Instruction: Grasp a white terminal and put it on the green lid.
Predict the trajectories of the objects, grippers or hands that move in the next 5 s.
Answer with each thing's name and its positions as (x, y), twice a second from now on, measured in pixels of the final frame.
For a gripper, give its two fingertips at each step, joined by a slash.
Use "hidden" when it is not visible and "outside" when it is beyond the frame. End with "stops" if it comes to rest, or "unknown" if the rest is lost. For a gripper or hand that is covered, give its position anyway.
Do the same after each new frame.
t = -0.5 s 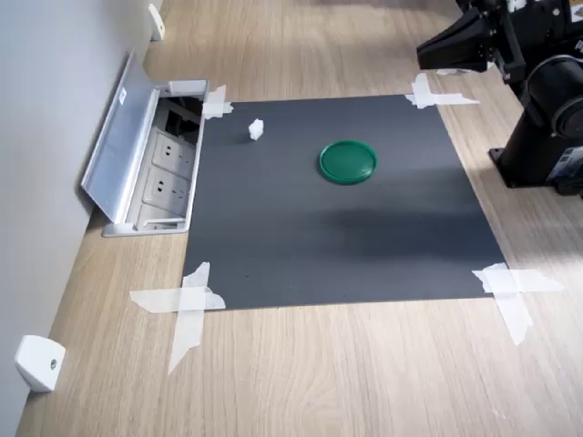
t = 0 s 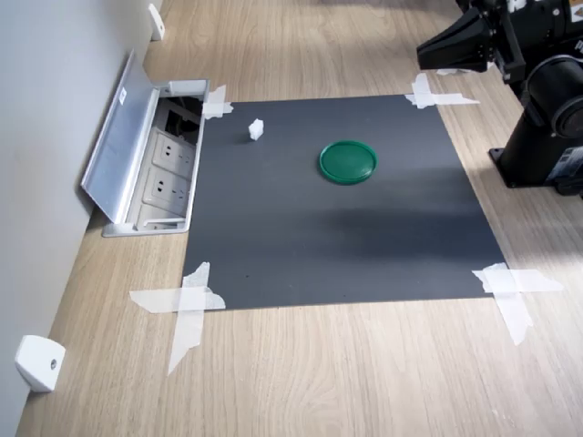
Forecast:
black robot gripper: (420, 67)/(417, 50) (382, 52)/(377, 36) (344, 36)/(337, 23) (308, 32)/(298, 24) (288, 50)/(266, 36) (268, 68)/(233, 49) (268, 92)/(231, 73) (272, 117)/(237, 101) (275, 140)/(241, 126) (271, 145)/(240, 130) (261, 140)/(252, 136)

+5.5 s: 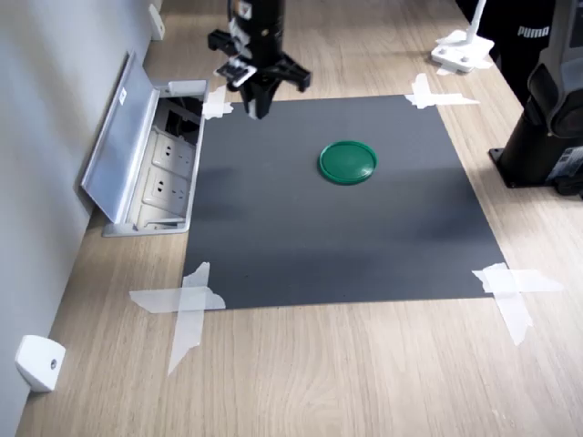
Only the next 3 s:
white terminal: (255, 108) (340, 129) (356, 143) (357, 148) stops
black robot gripper: (260, 118)/(250, 113) (344, 141)/(332, 136) (359, 148)/(344, 139) (357, 137)/(334, 119) (366, 125)/(341, 103) (392, 112)/(376, 92) (418, 97)/(411, 81)

